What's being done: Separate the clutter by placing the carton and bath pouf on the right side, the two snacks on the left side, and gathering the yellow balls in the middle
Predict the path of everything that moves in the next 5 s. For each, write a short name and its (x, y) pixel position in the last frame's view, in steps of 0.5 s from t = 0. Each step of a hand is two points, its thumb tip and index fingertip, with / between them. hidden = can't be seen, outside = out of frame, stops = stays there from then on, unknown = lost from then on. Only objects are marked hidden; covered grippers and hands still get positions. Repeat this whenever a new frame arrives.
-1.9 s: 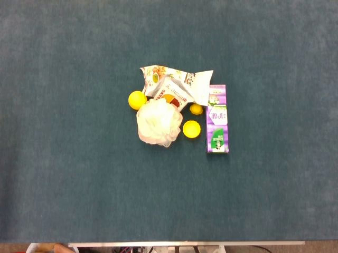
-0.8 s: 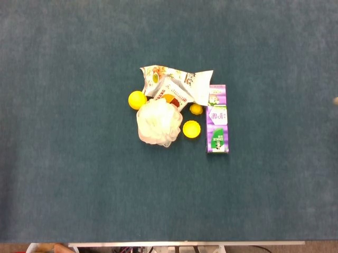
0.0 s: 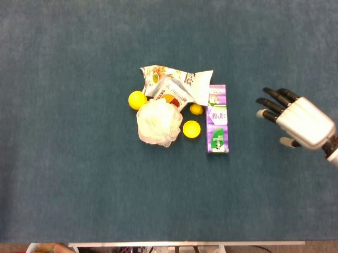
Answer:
purple toothpaste carton: (217, 119) (217, 119) (217, 119) (217, 119) (217, 119) (219, 119) (229, 123) (245, 138) (273, 162) (294, 175) (291, 174)
long white peanut snack bag: (177, 85) (177, 85) (177, 85) (177, 85) (177, 85) (177, 84) (188, 86) (192, 86) stops
small square cake packet: (172, 97) (172, 97) (172, 97) (172, 97) (172, 97) (174, 99) (184, 106) (187, 110) stops
right robot hand: (280, 140)/(258, 114) (261, 137)/(235, 116) (247, 132)/(223, 114) (236, 133)/(209, 118) (231, 132)/(203, 118) (231, 131)/(203, 117) (241, 133)/(214, 118) (257, 148)/(229, 131) (284, 172)/(254, 152) (302, 184)/(269, 161) (297, 177)/(254, 148)

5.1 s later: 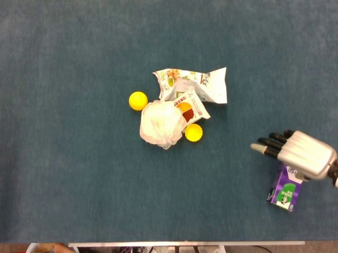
pale pink bath pouf: (162, 124) (162, 124) (162, 124) (162, 124) (161, 125) (161, 126) (167, 121) (174, 110) (196, 115) (227, 134) (253, 158)
right robot hand: (296, 176)/(251, 146) (260, 138)/(223, 106) (217, 122)/(188, 91) (192, 126)/(164, 91) (181, 130)/(147, 101) (176, 135)/(145, 117) (180, 131)/(166, 119) (186, 125)/(178, 113) (207, 131)/(199, 119) (239, 149)/(230, 136) (261, 171)/(252, 159)

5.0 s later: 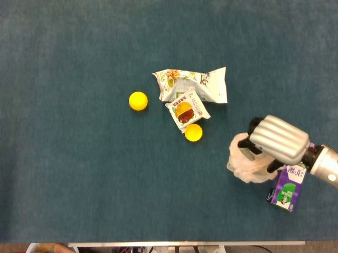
pale pink bath pouf: (253, 158) (270, 176) (260, 177) stops
left robot hand: outside outside outside outside (72, 126)/(80, 107) (124, 126)/(137, 106) (142, 122)/(158, 94) (152, 118)/(170, 78) (169, 109)/(190, 65) (177, 113)/(203, 76) (187, 120)/(214, 91)
right robot hand: (261, 171)/(252, 159) (276, 186)/(266, 172) (276, 185)/(232, 148) (271, 156)/(234, 113) (279, 98)/(257, 46) (298, 62)/(291, 6) (309, 52)/(313, 2) (318, 48)/(325, 0) (326, 41)/(335, 0) outside outside

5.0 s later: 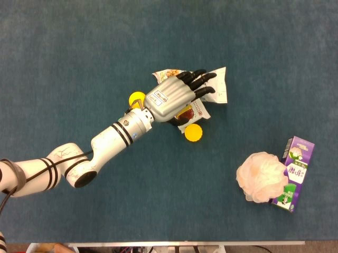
long white peanut snack bag: (192, 85) (192, 85) (191, 86) (190, 89) (185, 84) (162, 72) (111, 73) (57, 92) (50, 114) (51, 121) (51, 121)
small square cake packet: (187, 110) (187, 111) (188, 113) (187, 116) (185, 117) stops
left robot hand: (187, 120)/(214, 91) (180, 105)/(203, 76) (178, 99)/(196, 73) (180, 98)/(191, 79) (176, 92)/(184, 79) (153, 81)/(161, 68) (104, 84)/(110, 69) (55, 103)/(57, 86) (47, 123)/(48, 104) (49, 123)/(57, 90) (102, 112)/(119, 80)

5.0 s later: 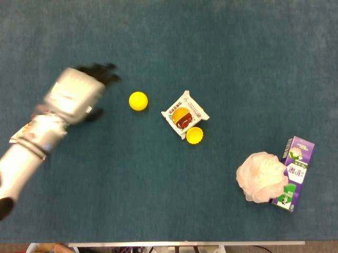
small square cake packet: (185, 115) (185, 115) (185, 115) (185, 115) (182, 115) (182, 115) (182, 115) (182, 115) (182, 116) (179, 119) (179, 120)
left robot hand: (102, 112)/(119, 80) (157, 140)/(180, 121) (175, 131)/(196, 113) (175, 125)/(196, 108) (182, 123)/(205, 107) (186, 120)/(212, 104) (179, 116)/(202, 101) (175, 114)/(201, 100) (169, 113)/(196, 97) (160, 118)/(183, 99) (164, 122)/(190, 103)

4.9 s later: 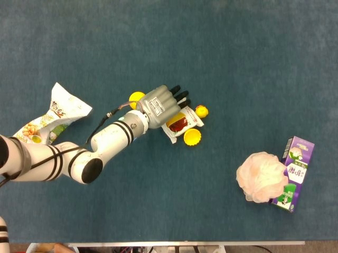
small square cake packet: (179, 120) (179, 120) (177, 121) (174, 121) (147, 106) (113, 91) (88, 87) (78, 85) stops
left robot hand: (164, 121)/(190, 102) (166, 125)/(193, 107) (166, 125)/(192, 112) (164, 124)/(190, 113) (137, 111)/(162, 96) (102, 97)/(125, 79) (77, 92)/(98, 73) (64, 91)/(84, 69) (71, 90)/(95, 58) (114, 108)/(140, 75) (124, 118)/(148, 87)

